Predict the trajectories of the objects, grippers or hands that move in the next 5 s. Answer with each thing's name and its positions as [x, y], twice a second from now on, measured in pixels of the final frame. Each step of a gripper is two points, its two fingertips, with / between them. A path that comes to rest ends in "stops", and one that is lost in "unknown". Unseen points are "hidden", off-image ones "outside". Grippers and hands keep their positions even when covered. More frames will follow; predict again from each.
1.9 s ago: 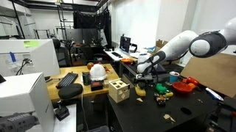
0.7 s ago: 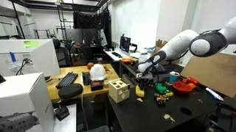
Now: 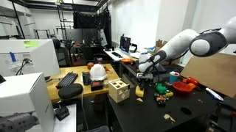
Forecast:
yellow sponge with black knob: [140, 91] [140, 91] [140, 91] [140, 91] [140, 91] [139, 89] [141, 86] [143, 82] [145, 80] [147, 79] [149, 79]
gripper: [145, 86]/[141, 85] [147, 85]/[139, 85] [148, 85]/[139, 85] [147, 87]/[138, 86] [146, 88]/[139, 87] [145, 87]/[139, 85] [147, 84]/[141, 82] [148, 81]/[143, 78] [150, 79]/[146, 75] [152, 78]/[149, 74] [153, 79]/[150, 75]

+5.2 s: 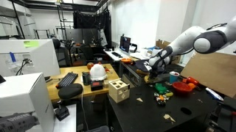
yellow sponge with black knob: [149, 78] [150, 81] [150, 82] [149, 82] [151, 83] [153, 85] [154, 88] [155, 89] [154, 87] [156, 83] [161, 82]
green plush toy: [161, 88] [161, 88] [161, 88] [161, 88] [162, 89] [164, 90] [165, 92] [166, 95] stops
yellow toy banana: [169, 95] [169, 95] [169, 95] [169, 95] [170, 95] [172, 96] [174, 97] [176, 98] stops
pile of small multicoloured toys: [161, 99] [161, 99] [161, 99] [161, 99] [161, 99] [162, 99] [163, 100] [164, 102] stops
gripper: [154, 79]/[151, 75] [154, 81]/[151, 77] [153, 82]/[151, 78] [154, 82]/[151, 78] [155, 83]/[152, 79] [158, 85]/[155, 81] [159, 87]/[156, 84] [160, 90]/[157, 87] [158, 88]/[155, 84] [157, 83]/[155, 78] [164, 81]/[162, 77]

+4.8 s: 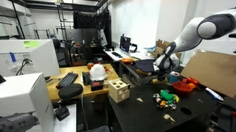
yellow sponge with black knob: [160, 81] [163, 83] [164, 85] [161, 85] [158, 87] [157, 86] [159, 84] [164, 84] [165, 86] [162, 87] [159, 88]
gripper: [162, 81]/[160, 76] [165, 84]/[164, 79] [165, 85]/[165, 81] [163, 86]/[163, 82] [159, 88]/[158, 84] [157, 86]/[157, 83] [159, 84]/[160, 80] [164, 83]/[165, 80] [166, 85]/[167, 82] [163, 86]/[165, 84] [160, 87]/[161, 85]

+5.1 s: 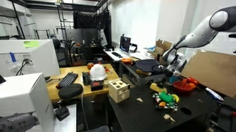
yellow sponge with black knob: [158, 88] [160, 88] [161, 86] [165, 87] [169, 87] [167, 90] [164, 91] [162, 90] [158, 87] [153, 86] [148, 87]
gripper: [160, 87]/[161, 85] [162, 86]/[162, 84] [162, 85]/[163, 82] [166, 85]/[168, 82] [169, 86]/[171, 83] [167, 89]/[169, 86] [165, 90]/[166, 89] [164, 89]/[165, 87] [159, 86]/[158, 83] [156, 85]/[153, 81] [154, 86]/[148, 82]

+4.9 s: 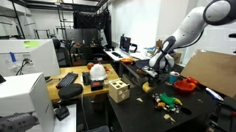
yellow sponge with black knob: [149, 87] [143, 90] [145, 100] [146, 112] [144, 115] [141, 117] [139, 117] [139, 116] stops
gripper: [155, 86]/[149, 82] [149, 88]/[142, 85] [154, 96]/[145, 94] [152, 107]/[143, 107] [150, 109]/[141, 112] [146, 110]/[136, 112] [145, 111]/[135, 112] [146, 111]/[134, 112] [141, 102]/[130, 100] [150, 88]/[139, 87] [159, 83]/[149, 84]

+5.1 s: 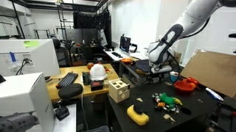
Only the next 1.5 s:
gripper: [159, 83]/[150, 84] [160, 82]/[154, 85] [166, 80]/[162, 82] [167, 79]/[164, 82]

